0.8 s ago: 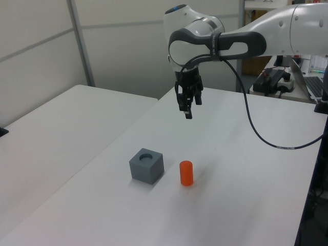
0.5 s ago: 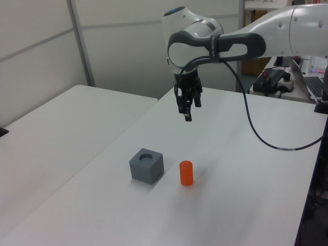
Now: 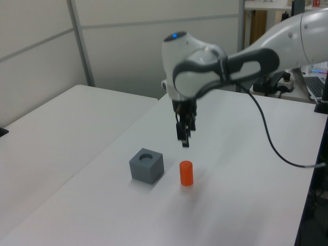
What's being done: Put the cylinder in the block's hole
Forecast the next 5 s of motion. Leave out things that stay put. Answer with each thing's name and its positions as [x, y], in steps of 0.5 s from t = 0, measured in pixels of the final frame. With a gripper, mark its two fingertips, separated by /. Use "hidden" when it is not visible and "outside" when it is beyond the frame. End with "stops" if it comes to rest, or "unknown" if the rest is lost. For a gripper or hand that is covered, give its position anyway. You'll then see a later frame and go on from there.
orange cylinder: [187, 173] [187, 173] [187, 174] [169, 152] [155, 147] [145, 145] [146, 151] stops
gripper: [193, 130]/[186, 146] [188, 154]/[183, 170] [186, 164]/[182, 175] [170, 142]/[165, 150] [153, 127]/[147, 134] [147, 134]/[142, 141] [149, 142]/[144, 149] [151, 134]/[142, 145] [172, 114]/[163, 126] [179, 111]/[170, 125] [181, 114]/[172, 127]

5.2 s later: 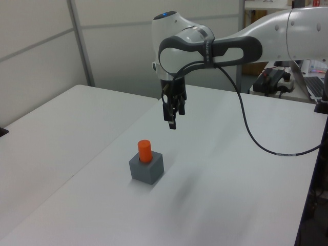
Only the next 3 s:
gripper: [182, 115]/[173, 128] [184, 111]/[175, 124] [183, 110]/[175, 123] [184, 104]/[175, 117] [184, 104]/[175, 117] [184, 104]/[175, 117] [183, 100]/[174, 113]

